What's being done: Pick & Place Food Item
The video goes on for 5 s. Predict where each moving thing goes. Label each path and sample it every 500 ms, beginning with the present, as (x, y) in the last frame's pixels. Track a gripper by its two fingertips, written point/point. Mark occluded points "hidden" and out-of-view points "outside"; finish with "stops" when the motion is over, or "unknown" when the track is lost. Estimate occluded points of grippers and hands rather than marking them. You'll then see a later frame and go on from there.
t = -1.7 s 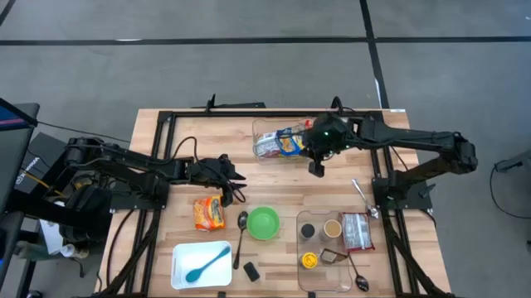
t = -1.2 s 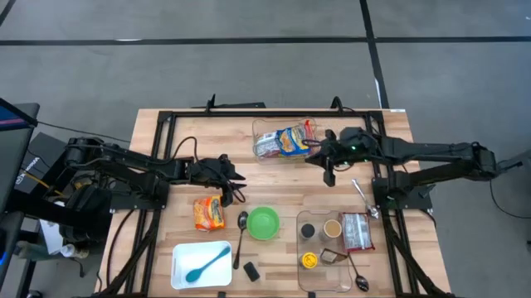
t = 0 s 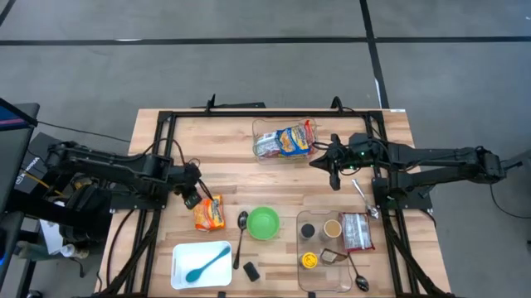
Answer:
orange Cheetos bag: (209, 213) (209, 213) (209, 213) (209, 213) (213, 213) (222, 212) stops
robot's left gripper: (195, 192)/(197, 194) (192, 196)/(193, 197) (192, 200)/(192, 200) (195, 202)/(195, 202) (193, 213)/(193, 213) (208, 218)/(208, 218) (217, 208)/(217, 208) (210, 195)/(210, 195) (208, 194)/(210, 197) (209, 199)/(212, 204) (210, 200)/(213, 205)

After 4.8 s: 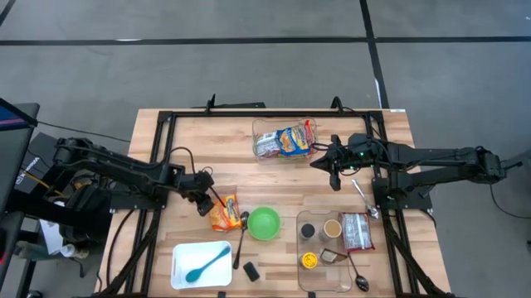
orange Cheetos bag: (225, 213) (225, 213) (225, 213) (227, 212) (231, 204) (236, 188) (238, 170) (242, 151) (250, 134) (266, 130) (267, 135)
robot's left gripper: (209, 199)/(212, 204) (211, 201)/(214, 205) (212, 203)/(213, 203) (215, 202)/(216, 202) (220, 192)/(220, 192) (227, 178)/(227, 178) (228, 165)/(228, 165) (227, 143)/(227, 143) (238, 128)/(238, 128) (258, 121)/(258, 122) (259, 125)/(259, 125)

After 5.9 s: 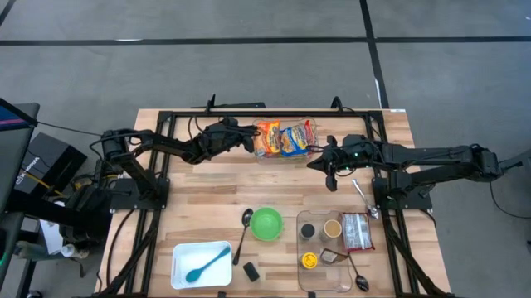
robot's left gripper: (255, 127)/(256, 128) (253, 115)/(257, 118) (264, 131)/(264, 132) (263, 129)/(263, 129) (262, 131)/(262, 131) (259, 130)/(259, 130) (260, 130)/(260, 130) (265, 136)/(265, 136) (257, 176)/(257, 176) (244, 210)/(244, 210) (240, 224)/(240, 224)

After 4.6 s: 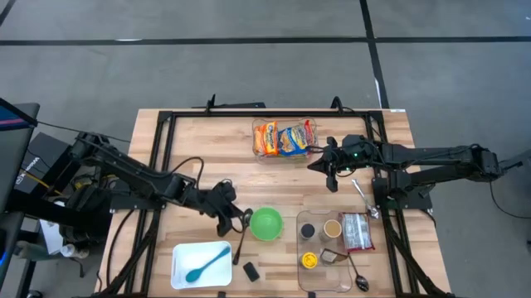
robot's left gripper: (243, 214)/(243, 214) (240, 226)/(240, 226) (243, 208)/(243, 208) (250, 234)/(250, 234) (247, 255)/(247, 255) (251, 258)/(251, 258) (253, 267)/(253, 267) (250, 265)/(250, 265) (251, 263)/(248, 268) (256, 257)/(246, 272) (256, 260)/(246, 274)
robot's right gripper: (307, 167)/(307, 167) (307, 166)/(307, 166) (304, 159)/(304, 159) (303, 157)/(303, 157) (303, 160)/(303, 160) stops

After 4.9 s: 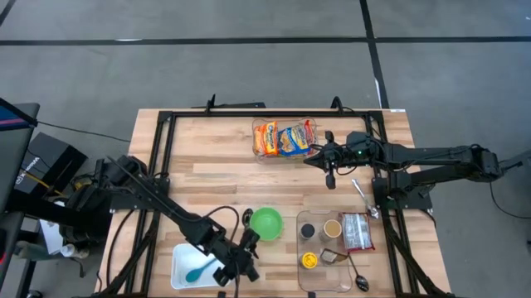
small black box: (251, 272) (251, 272) (251, 272) (251, 272) (251, 272) (251, 272) (252, 272) (252, 273) (252, 273) (255, 273) (261, 265)
robot's left gripper: (257, 259)/(246, 274) (256, 261)/(246, 274) (252, 264)/(244, 275) (252, 265)/(243, 276) (251, 265)/(243, 275) (251, 264)/(244, 274) (252, 264)/(244, 274) (251, 266)/(245, 274) (251, 267)/(245, 274) (253, 269)/(248, 276) (259, 258)/(254, 266)

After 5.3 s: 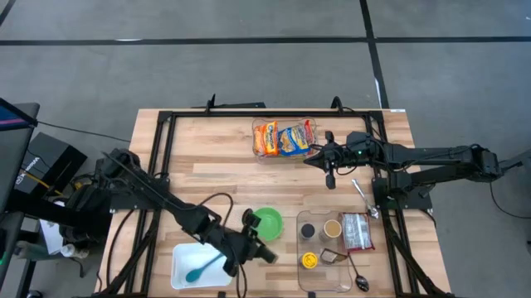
small black box: (267, 255) (280, 220) (280, 204) (280, 188) stops
robot's left gripper: (265, 246)/(261, 255) (271, 211)/(271, 220) (273, 181)/(275, 189) (273, 176)/(275, 184) (272, 176)/(274, 184) (275, 179)/(276, 187) stops
robot's right gripper: (303, 162)/(303, 162) (303, 162)/(303, 162) (303, 162)/(303, 162) (303, 161)/(303, 161) (302, 166)/(302, 166) (298, 172)/(298, 172) (286, 189)/(285, 182) (282, 189)/(280, 174) stops

